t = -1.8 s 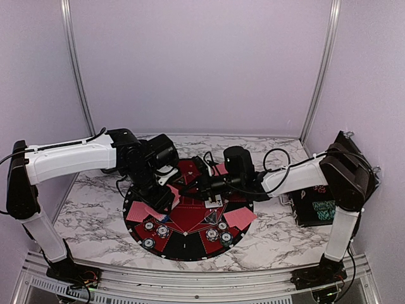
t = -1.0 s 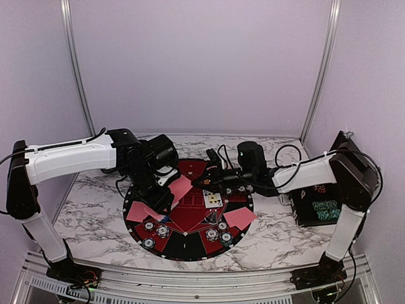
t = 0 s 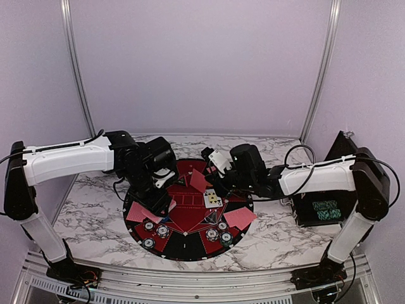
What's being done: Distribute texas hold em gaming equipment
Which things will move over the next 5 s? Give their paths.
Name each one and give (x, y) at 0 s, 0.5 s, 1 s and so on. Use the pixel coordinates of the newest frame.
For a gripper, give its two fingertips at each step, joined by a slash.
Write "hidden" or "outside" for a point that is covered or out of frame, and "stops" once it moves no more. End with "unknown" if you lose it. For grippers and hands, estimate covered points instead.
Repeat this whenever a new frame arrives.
red-backed playing card with few red pips: (199, 181) (203, 186) (201, 192) (197, 198) (197, 199) (197, 198) (197, 198) (197, 198) hidden hidden hidden
right gripper: (205, 177)/(206, 179) (206, 190)/(207, 192) (202, 197)/(203, 199) (197, 203)/(199, 206) (193, 198)/(195, 201) (189, 191)/(192, 195) (183, 188)/(189, 197) (175, 192)/(182, 203) (170, 193)/(175, 202) stops

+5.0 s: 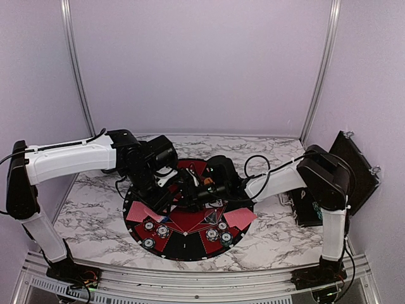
right gripper: (168, 196)/(173, 204) (169, 193)/(174, 202) (169, 194)/(173, 202) (167, 196)/(171, 205) (169, 194)/(173, 202) (170, 192)/(174, 200) (171, 190)/(174, 197) (170, 191)/(173, 199) (169, 194)/(173, 203) (171, 190)/(174, 196) (173, 189)/(176, 193)

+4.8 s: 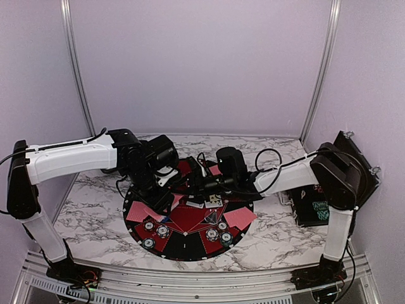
red-backed card deck: (161, 205) (162, 205) (162, 205) (162, 204) (163, 204) (162, 204) (158, 206) (149, 207) (145, 206) stops
red-backed playing card with many red pips: (165, 201) (166, 200) (167, 199) (167, 198) (168, 197) (173, 192) (185, 180) (195, 172) (191, 179) (189, 185) (185, 191)
left gripper: (167, 213)/(164, 207) (167, 213)/(164, 207) (168, 213)/(165, 206) (168, 212)/(165, 206) (168, 212)/(165, 205) (168, 212)/(164, 206) (163, 215)/(160, 208) (155, 216)/(152, 209) (150, 214)/(147, 208) stops
right gripper: (172, 188)/(175, 193) (175, 190)/(177, 193) (177, 191)/(179, 193) (178, 191)/(179, 193) (179, 191)/(180, 194) (184, 187)/(185, 190) (196, 176)/(196, 178) (202, 170)/(203, 172) (196, 181)/(197, 183) (195, 195)/(197, 197) (191, 200)/(193, 203)

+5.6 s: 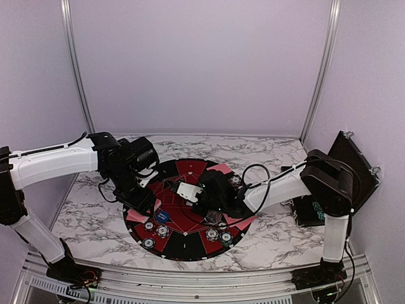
red-backed card deck: (144, 205) (145, 205) (146, 205) (146, 205) (149, 205) (151, 204) (158, 203) (159, 203) (152, 205) (144, 205) (140, 204)
left gripper: (150, 214)/(147, 208) (151, 214)/(147, 208) (151, 214)/(148, 207) (152, 213)/(149, 207) (154, 213)/(151, 206) (156, 212)/(153, 205) (163, 211)/(160, 205) (165, 211)/(162, 205) (158, 213)/(155, 207) (150, 213)/(147, 206) (146, 212)/(143, 205)
right gripper: (189, 205)/(190, 207) (188, 206)/(190, 209) (188, 207)/(190, 210) (187, 209)/(190, 212) (187, 196)/(191, 200) (186, 184)/(192, 189) (181, 187)/(188, 195) (185, 181)/(192, 191) (181, 171)/(187, 178) (176, 174)/(185, 179) (173, 179)/(184, 184)

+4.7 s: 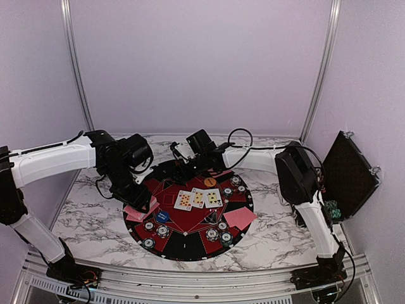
black triangular all-in marker: (180, 181) (180, 181) (181, 181) (182, 181) (183, 179) (184, 176) (183, 175) (183, 194) (182, 211) (181, 219) (179, 223)
right gripper: (173, 177)/(184, 182) (174, 181)/(184, 185) (176, 181)/(184, 184) (177, 181)/(184, 184) (179, 179)/(186, 182) (180, 176)/(187, 179) (178, 175)/(185, 179) (178, 194)/(186, 197) (177, 210)/(186, 214) (176, 218)/(184, 222) (174, 222)/(182, 226)

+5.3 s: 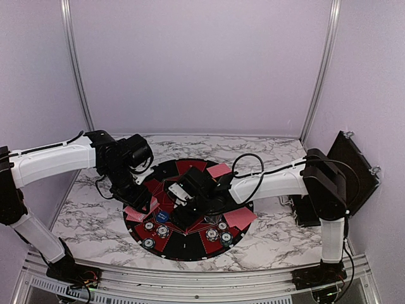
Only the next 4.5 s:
red-backed card deck: (140, 204) (140, 204) (140, 204) (140, 204) (140, 204) (140, 204) (144, 203) (153, 202) stops
left gripper: (146, 212)/(143, 205) (146, 212)/(143, 205) (146, 212)/(143, 205) (146, 212)/(143, 205) (146, 212)/(143, 205) (146, 212)/(143, 205) (150, 211)/(147, 205) (158, 209)/(155, 203) stops
right gripper: (173, 222)/(182, 227) (174, 224)/(183, 229) (177, 226)/(186, 231) (179, 227)/(189, 233) (177, 226)/(187, 232) (175, 224)/(186, 230) (181, 200)/(191, 205) (173, 190)/(182, 197) (167, 185)/(173, 194) (163, 188)/(168, 198)

